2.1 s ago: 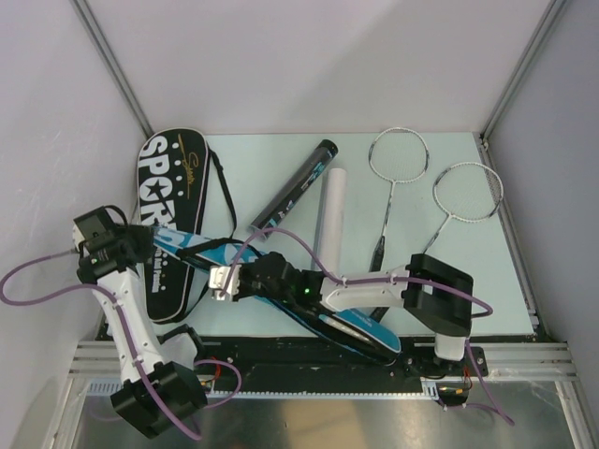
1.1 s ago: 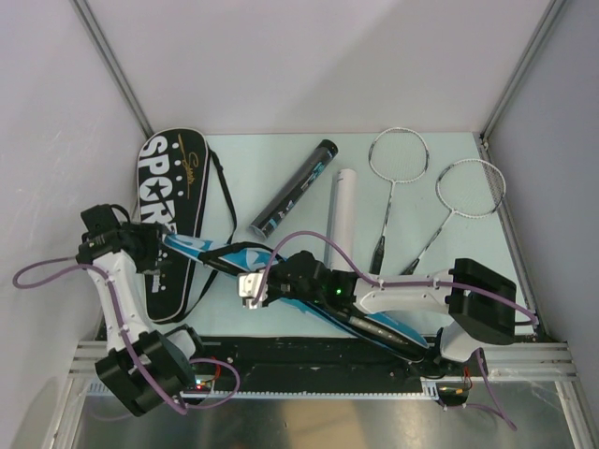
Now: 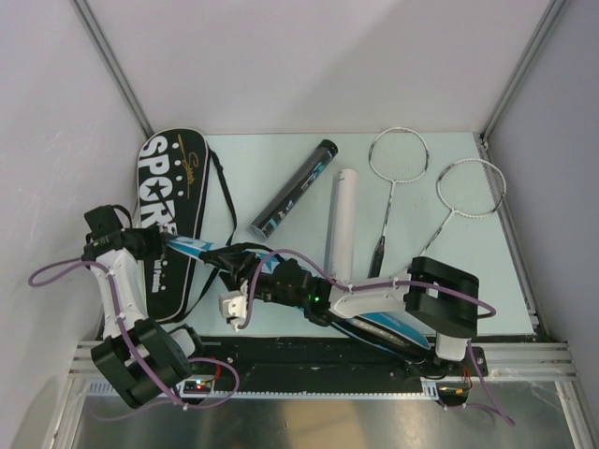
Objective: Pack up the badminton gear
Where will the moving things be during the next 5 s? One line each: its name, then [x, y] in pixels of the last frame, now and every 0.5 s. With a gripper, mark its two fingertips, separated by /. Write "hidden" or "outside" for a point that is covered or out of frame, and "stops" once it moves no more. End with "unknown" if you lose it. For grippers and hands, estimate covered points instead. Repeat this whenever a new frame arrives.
robot's right gripper: [219, 273]/[219, 257] [206, 265]/[206, 257] [204, 263]/[204, 259] [202, 263]/[202, 259] [201, 268]/[200, 263] [202, 267]/[201, 264] [200, 266]/[199, 262] [201, 257]/[201, 257] [240, 273]/[240, 273] [239, 282]/[239, 279] [213, 269]/[213, 263]

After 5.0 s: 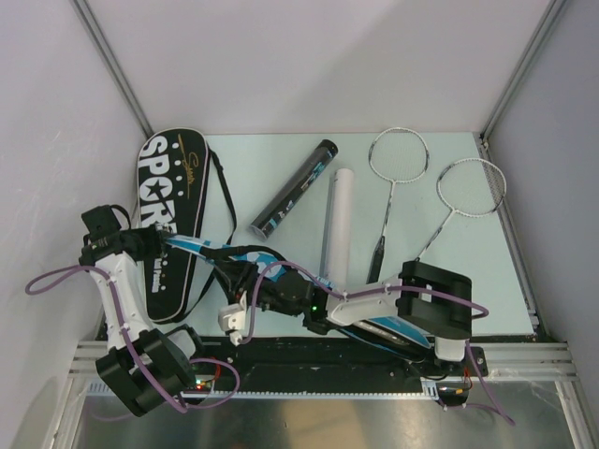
robot's right gripper: [213, 270]/[213, 263] [210, 265]/[210, 258] [208, 262]/[208, 254] [207, 260]/[206, 254] [206, 260]/[206, 254] [205, 260]/[205, 256] [204, 261]/[204, 256] [202, 263]/[202, 258] [204, 262]/[204, 256] [206, 255]/[206, 255] [223, 259]/[223, 259]

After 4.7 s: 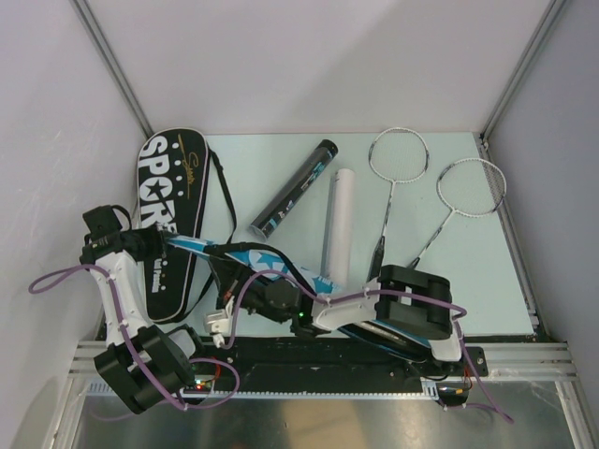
blue racket bag: [291, 287] [290, 287] [286, 277] [284, 259] [280, 235] [279, 228] [254, 227] stops
black shuttlecock tube: [294, 190] [294, 190] [294, 190] [294, 190] [294, 190] [293, 189] [286, 186] [279, 183] [272, 180] stops
white shuttlecock tube: [339, 227] [339, 227] [340, 226] [342, 220] [341, 208] [338, 205] [330, 203] stops
robot's left gripper: [176, 237]/[176, 237] [176, 236]/[176, 236] [171, 232]/[171, 232] [168, 231]/[168, 231] [160, 232]/[160, 232] [161, 233]/[161, 233] [127, 230]/[127, 230] stops
robot's right gripper: [209, 258]/[209, 258] [238, 263]/[238, 263] [299, 275]/[299, 275] [369, 265]/[369, 265] [411, 226]/[411, 226] [439, 211]/[439, 211] [513, 216]/[513, 216] [432, 209]/[442, 209] [382, 235]/[392, 235] [374, 223]/[389, 219] [391, 209]/[391, 209]

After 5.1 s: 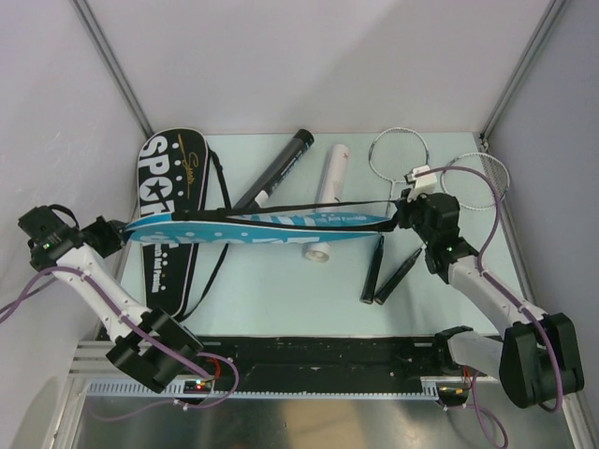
robot's right gripper: [398, 201]/[398, 201] [405, 191]/[407, 190] [395, 201]/[404, 201] [377, 223]/[388, 226] [373, 219]/[382, 223] [371, 219]/[378, 223] [375, 221]/[375, 221] [404, 222]/[404, 222] [378, 219]/[394, 218] [301, 233]/[310, 207] [283, 223]/[285, 214]

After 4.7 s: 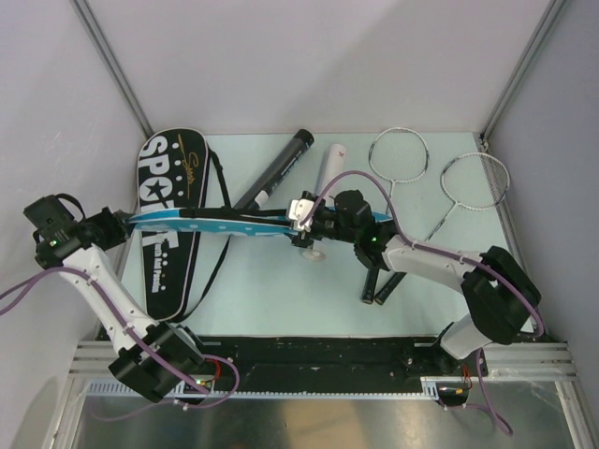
blue racket bag: [251, 221] [247, 211] [264, 143] [309, 154] [354, 166] [356, 169] [345, 172] [290, 173] [248, 177] [243, 181] [266, 183]
black racket bag: [172, 217] [172, 217] [172, 217] [172, 217] [172, 217] [170, 217] [170, 215] [137, 213] [146, 249] [153, 268] [155, 272]
white shuttlecock tube: [326, 203] [331, 203] [342, 205] [338, 204] [332, 203] [331, 203] [336, 204] [343, 205] [341, 205] stops
robot's left gripper: [133, 217]/[133, 217] [139, 218]/[128, 197] [118, 190]/[117, 158] [144, 212]/[164, 194] [175, 228]/[196, 223] [186, 229]/[201, 228] [185, 224]/[185, 224] [123, 167]/[123, 167] [69, 144]/[69, 144] [139, 201]/[166, 192] [167, 240]/[193, 238]
robot's right gripper: [286, 231]/[292, 205] [287, 215]/[287, 215] [328, 166]/[328, 166] [361, 173]/[361, 173] [371, 183]/[371, 183] [370, 184]/[370, 184] [361, 184]/[361, 184] [300, 185]/[300, 185] [248, 186]/[248, 186] [245, 198]/[245, 198] [271, 188]/[271, 188]

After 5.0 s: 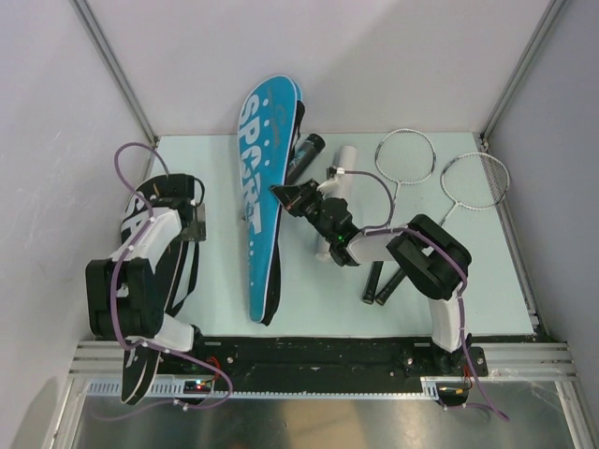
blue racket bag: [268, 183] [278, 181] [242, 183] [211, 200] [215, 213] stops
black racket bag: [155, 272] [155, 276] [136, 212] [109, 183] [114, 173] [187, 187] [200, 187] [192, 152] [225, 190] [255, 217] [265, 222]
robot's left gripper: [168, 241]/[194, 240] [176, 247]/[176, 247] [122, 187]/[122, 187] [98, 182]/[98, 182] [110, 167]/[110, 167] [180, 162]/[180, 162] [202, 158]/[202, 158] [188, 130]/[188, 130] [218, 163]/[218, 163] [251, 191]/[251, 191] [256, 190]/[256, 190]
robot's right gripper: [273, 186]/[273, 186] [280, 182]/[280, 182] [242, 184]/[242, 184] [210, 188]/[217, 193] [225, 174]/[248, 181] [297, 198]/[324, 203] [303, 226]/[323, 229] [311, 212]/[331, 214] [292, 232]/[309, 230] [269, 257]/[287, 254] [267, 260]/[288, 256]

